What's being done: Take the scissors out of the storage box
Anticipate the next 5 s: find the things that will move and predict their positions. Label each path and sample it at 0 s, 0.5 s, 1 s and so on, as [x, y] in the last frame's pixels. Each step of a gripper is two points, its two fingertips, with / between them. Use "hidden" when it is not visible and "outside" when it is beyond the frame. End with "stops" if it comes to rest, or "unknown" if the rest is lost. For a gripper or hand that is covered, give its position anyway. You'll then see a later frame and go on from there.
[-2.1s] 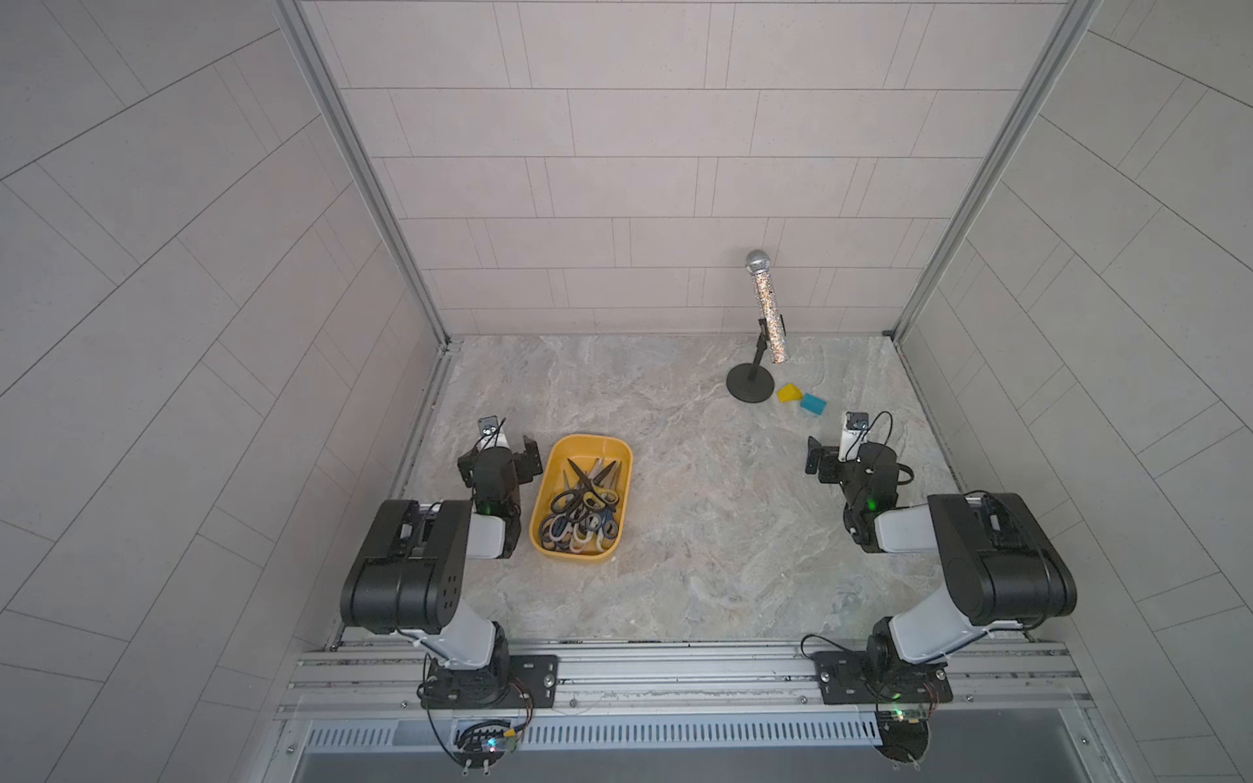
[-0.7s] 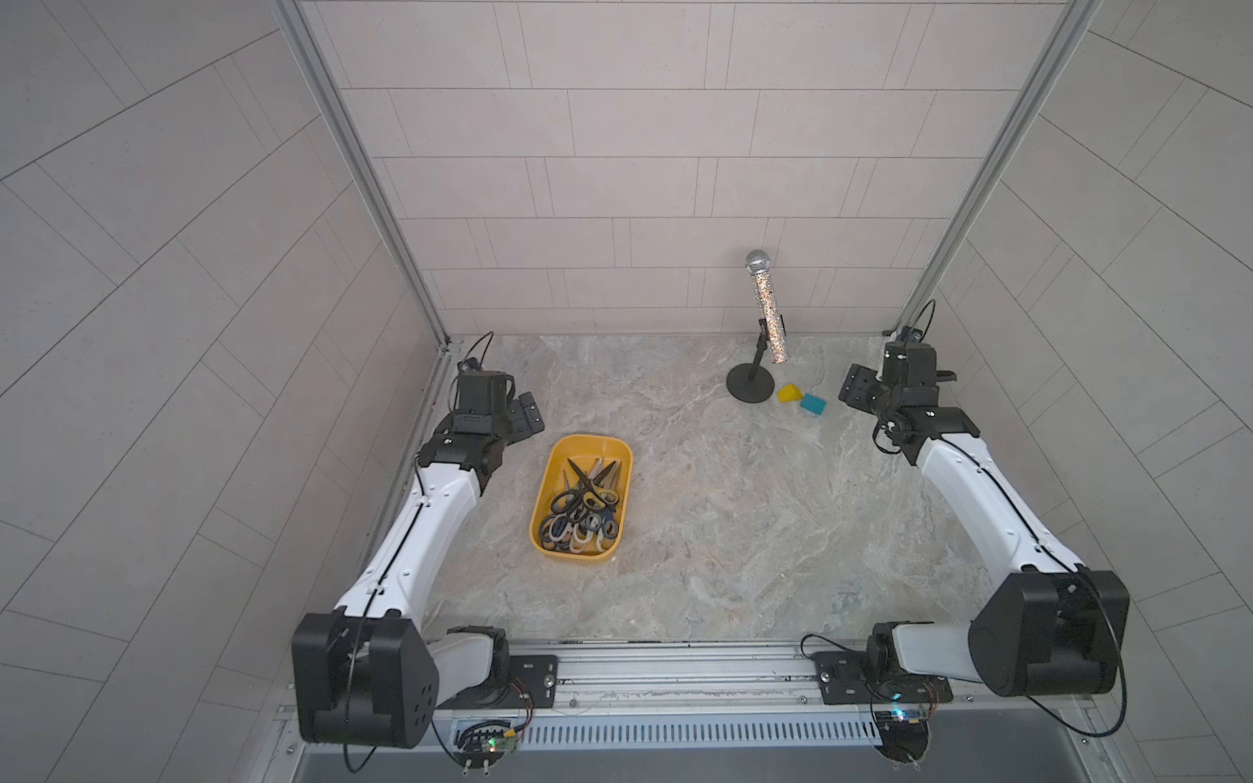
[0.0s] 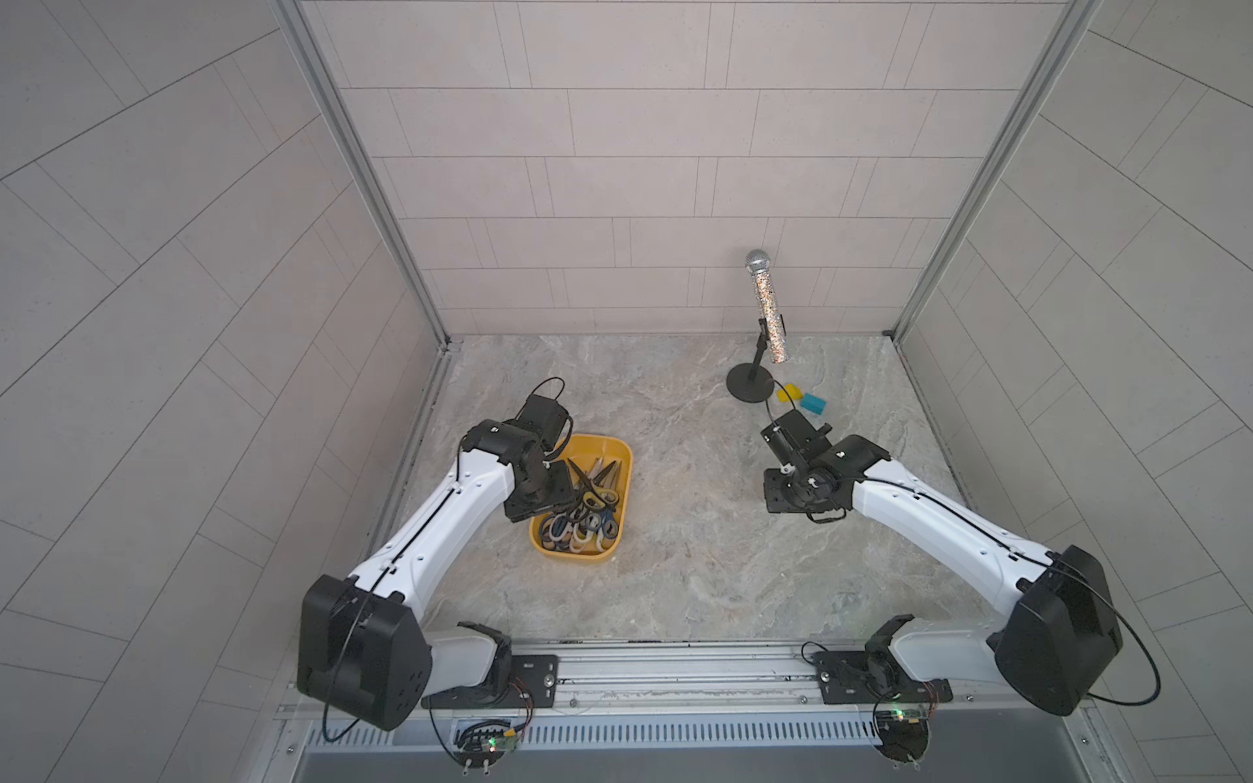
black and yellow scissors: [589, 485] [589, 485] hidden hidden hidden hidden [668, 444] [756, 449] [773, 458] stops
left gripper: [533, 509]/[562, 503] [557, 501]/[586, 497] [570, 501]/[595, 497] [576, 499]/[595, 495] [581, 498]/[589, 496] [596, 477]/[604, 476] [657, 452]/[665, 452] [744, 456]/[752, 458] [762, 464]/[772, 465] [753, 451]/[773, 455] [691, 441]/[717, 446]
right gripper: [775, 503]/[803, 503] [777, 511]/[805, 511] [777, 511]/[805, 511] [775, 515]/[803, 513] [773, 514]/[800, 512] [780, 504]/[808, 505] [806, 489]/[833, 496] [843, 488]/[870, 501] [850, 491]/[877, 504] [845, 491]/[873, 505] [821, 490]/[849, 502]

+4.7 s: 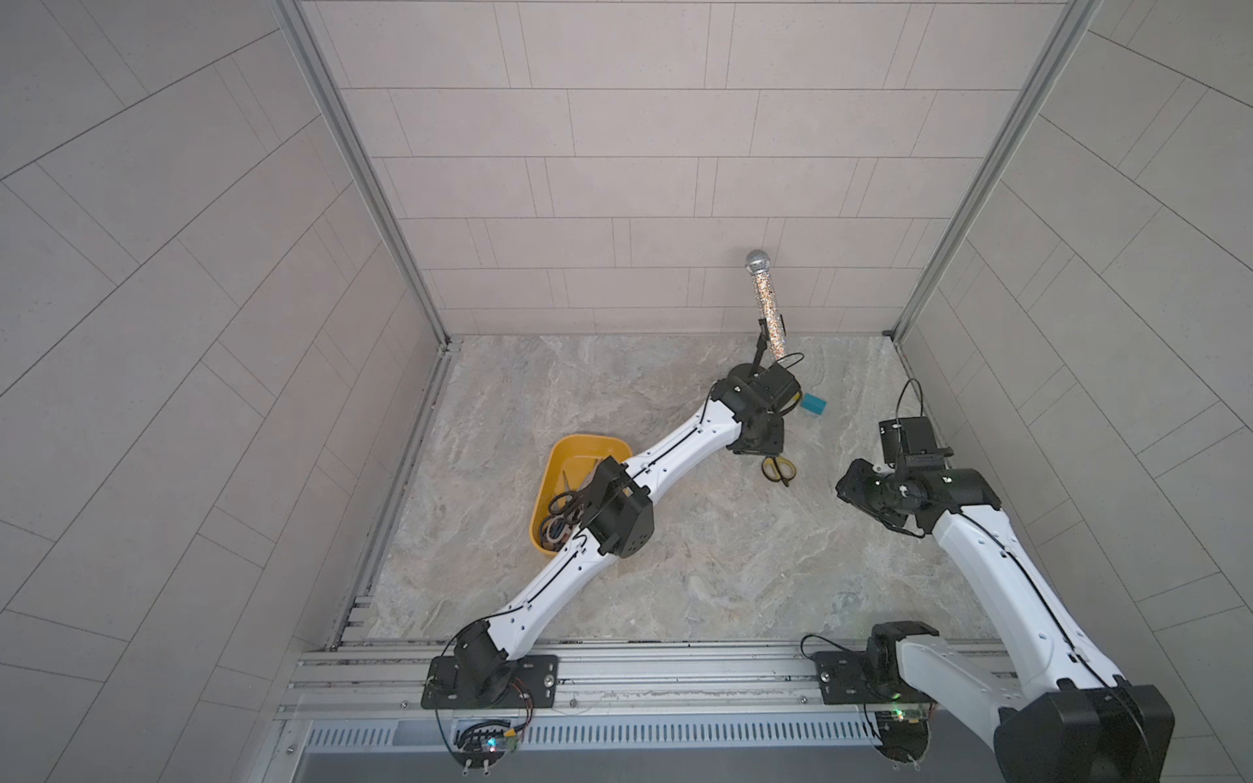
large black scissors: [580, 495] [580, 495] [580, 495] [580, 495] [584, 496] [587, 497] [589, 499] [589, 499] [589, 497] [587, 492] [584, 470]
left gripper: [748, 444]/[773, 448] [653, 439]/[680, 444] [550, 471]/[578, 472] [544, 499]/[571, 505] [551, 500]/[577, 504] [558, 501]/[583, 503] [546, 495]/[572, 495] [550, 509]/[576, 513] [558, 509]/[578, 513] [565, 506]/[573, 508] [557, 496]/[565, 496]
right gripper: [844, 491]/[871, 505] [806, 489]/[833, 499] [778, 490]/[806, 496] stops

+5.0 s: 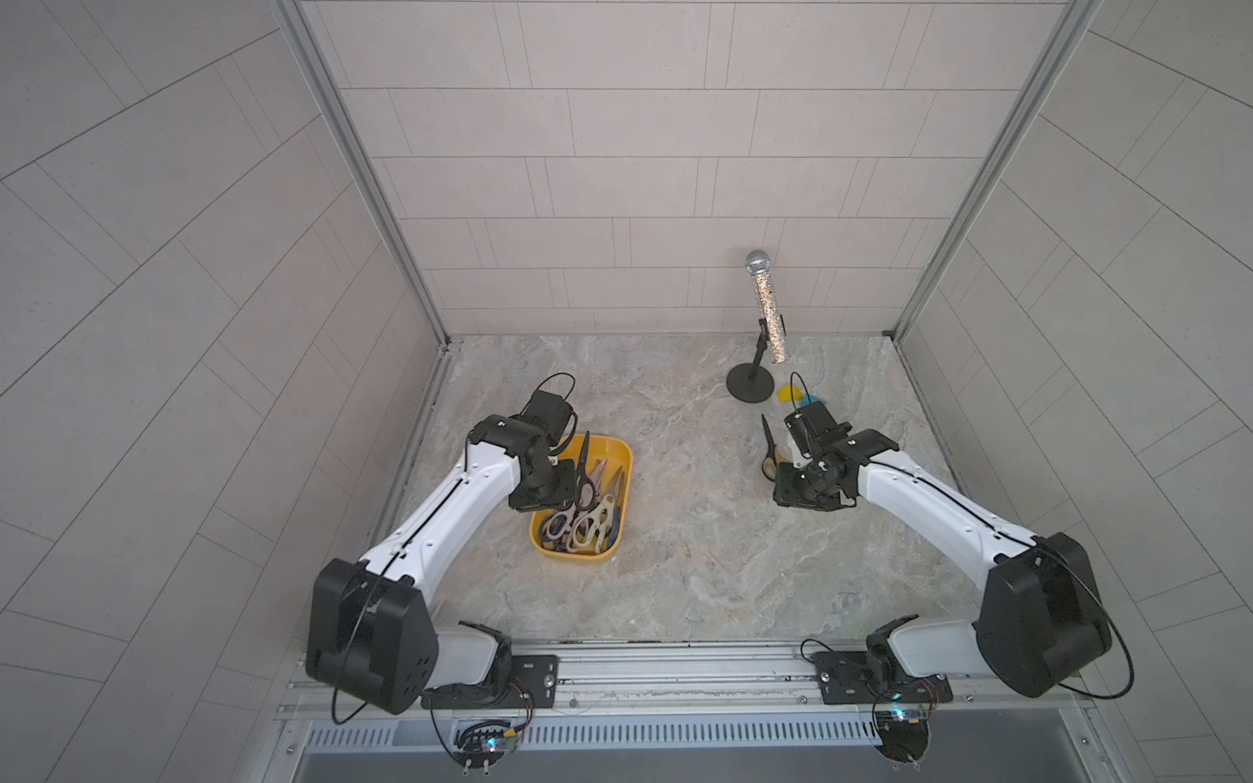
large black scissors: [582, 472] [628, 451] [687, 442] hidden hidden [734, 454] stops
left gripper: [554, 497]/[562, 497] [608, 480]/[615, 479] [677, 469]/[685, 467] [705, 473]/[713, 471] [723, 474]/[734, 472] [714, 467]/[734, 465] [614, 463]/[637, 461] [564, 506]/[588, 505] [565, 523]/[589, 523] [572, 525]/[594, 525] [578, 525]/[589, 525]
right gripper: [781, 497]/[809, 501] [796, 502]/[824, 510] [817, 507]/[844, 517] [820, 504]/[848, 516] [821, 503]/[848, 514] [812, 501]/[840, 511] [784, 504]/[811, 511] stops

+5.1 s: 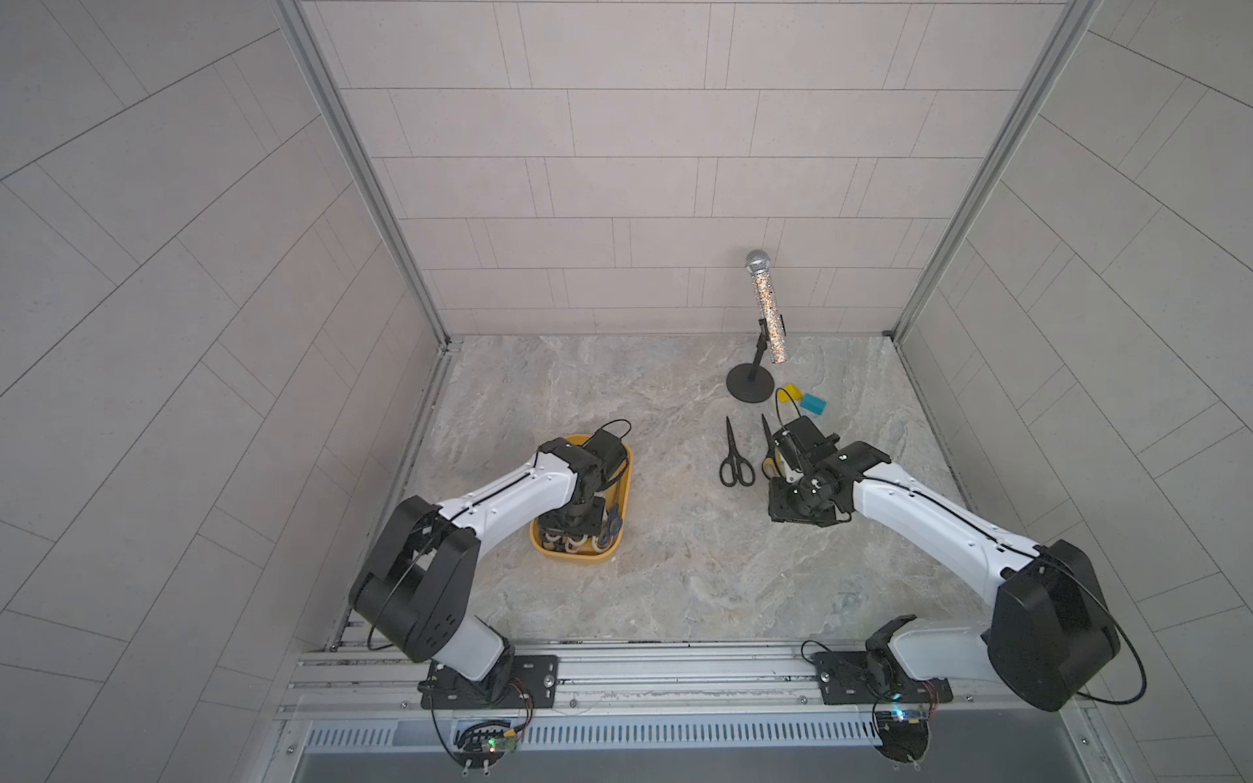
yellow storage box: [583, 497] [583, 497] [583, 497] [583, 497] [583, 497] [583, 497] [583, 497] [583, 497] [583, 497] [574, 493] [550, 491]
cream kitchen scissors: [589, 517] [577, 509] [580, 498] [627, 469] [674, 461] [686, 458] stops
pink scissors: hidden [582, 510] [582, 507] [582, 507] [582, 507] [582, 507] [582, 507] [582, 507] [582, 507] [573, 503] [549, 501]
blue-handled scissors: [609, 519] [608, 515] [607, 519] [607, 519] [607, 519] [607, 519] [607, 519] [607, 519] [607, 519] [600, 512] [581, 504]
small black-handled scissors: hidden [598, 506] [597, 503] [597, 503] [597, 503] [597, 503] [597, 503] [597, 503] [597, 503] [589, 497] [564, 492]
left gripper: [580, 525]/[587, 525] [564, 515]/[572, 515] [569, 502]/[577, 502] [611, 482]/[618, 482] [658, 474]/[666, 473] [674, 474]/[682, 472] [669, 474]/[691, 470] [607, 431]/[630, 429] [542, 464]/[566, 462] [537, 468]/[549, 468] [508, 473]/[516, 472]
right gripper: [777, 511]/[805, 515] [777, 511]/[805, 515] [778, 511]/[806, 515] [782, 509]/[810, 515] [789, 511]/[817, 516] [792, 512]/[820, 518] [787, 513]/[814, 519] [769, 509]/[797, 515] [752, 497]/[779, 501] stops

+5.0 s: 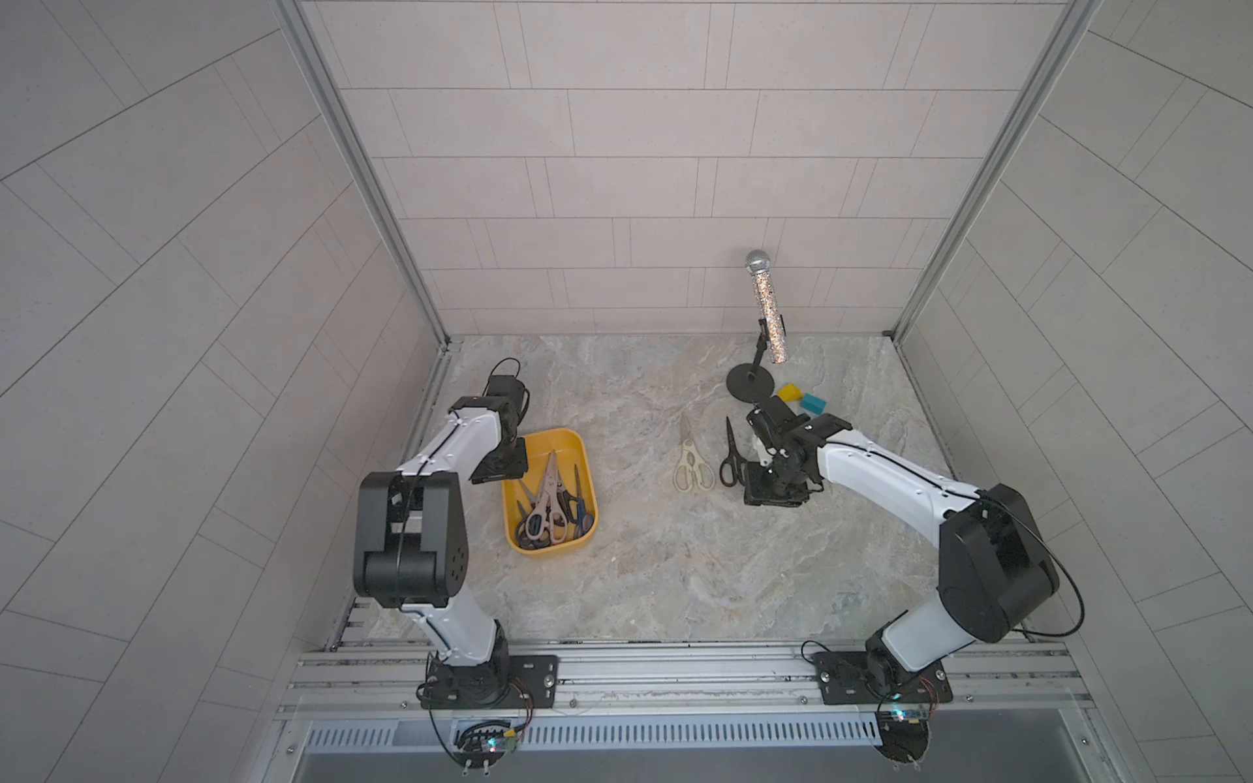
left gripper: [505, 474]/[513, 472] [499, 475]/[520, 470] [509, 502]/[535, 497] [518, 512]/[542, 508] [524, 511]/[542, 507] [524, 503]/[541, 499] [519, 490]/[540, 486] [514, 478]/[539, 474] [515, 489]/[539, 485] [520, 512]/[541, 509] [524, 510]/[537, 508]

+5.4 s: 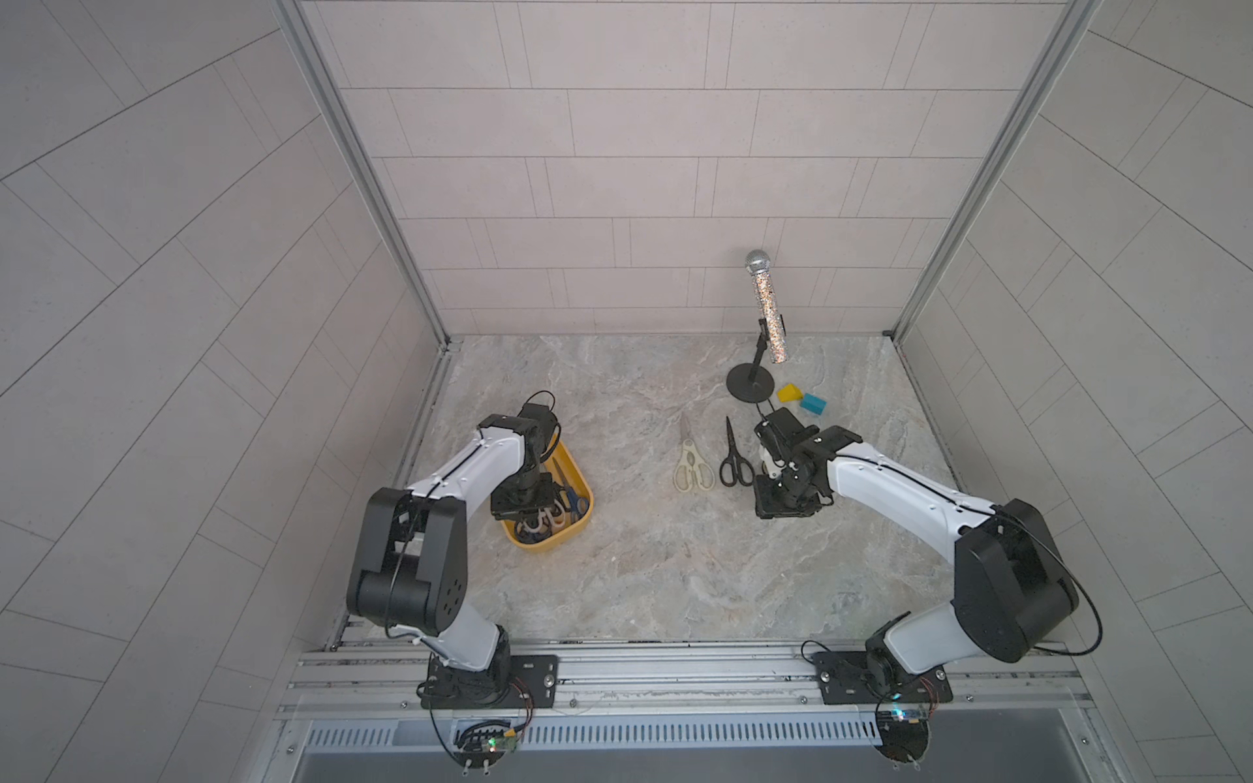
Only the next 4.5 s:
pink scissors: [542, 495] [527, 466] [587, 444] [638, 460] [643, 460] [644, 460] [644, 460] [644, 460] [644, 460] hidden
left gripper: [527, 509]/[535, 507] [517, 480]/[525, 478] [574, 460]/[582, 458] [626, 472]/[634, 472] [623, 475]/[641, 477] [557, 464]/[581, 459] [474, 499]/[499, 484] [482, 494]/[501, 482] [490, 487]/[500, 480] [502, 489]/[510, 483]
right gripper: [764, 511]/[791, 511] [764, 511]/[791, 511] [764, 511]/[791, 511] [767, 509]/[795, 509] [769, 511]/[796, 511] [767, 511]/[794, 511] [758, 511]/[785, 511] [758, 509]/[785, 508] [711, 495]/[738, 490] [636, 504]/[662, 493]

